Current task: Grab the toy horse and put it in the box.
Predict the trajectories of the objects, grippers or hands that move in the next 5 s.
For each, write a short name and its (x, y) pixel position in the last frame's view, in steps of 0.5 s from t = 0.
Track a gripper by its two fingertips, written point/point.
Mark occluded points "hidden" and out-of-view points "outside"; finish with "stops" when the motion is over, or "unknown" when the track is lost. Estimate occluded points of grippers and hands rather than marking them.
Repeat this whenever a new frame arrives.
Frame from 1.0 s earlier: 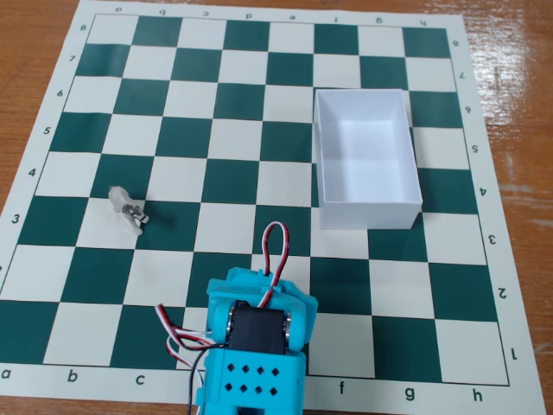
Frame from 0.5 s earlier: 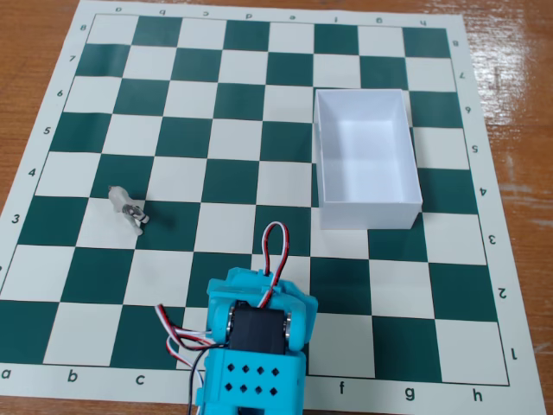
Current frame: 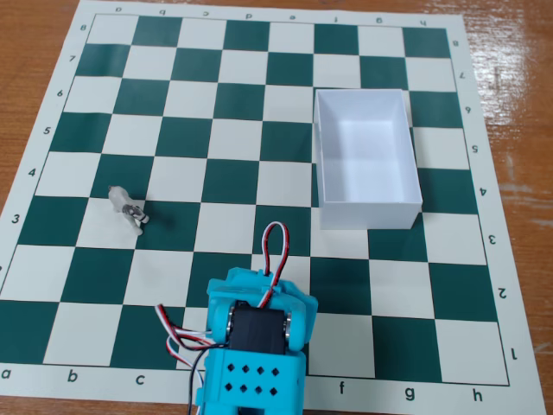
gripper: outside outside outside outside (236, 318)/(173, 332) (224, 294)/(160, 312) (213, 290)/(145, 312) (199, 284)/(134, 309) (195, 275)/(133, 299) (194, 277)/(145, 296) (201, 266)/(198, 267)

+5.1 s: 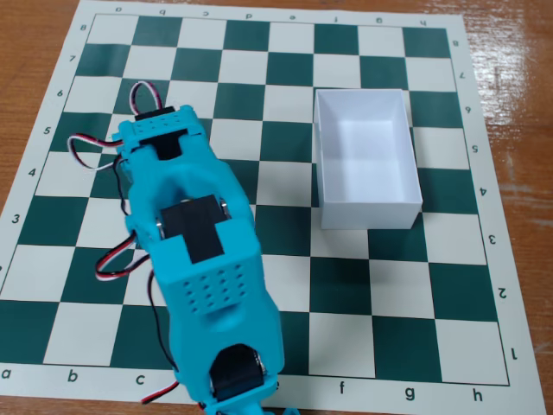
gray toy horse: hidden hidden (385, 116) hidden hidden hidden (366, 139) stops
gripper: (208, 260)/(205, 261) (257, 225)/(253, 225) (371, 194)/(368, 193) (378, 155)/(375, 154) (367, 147)/(348, 141) (336, 162)/(301, 152) (269, 342)/(230, 336) outside outside stops

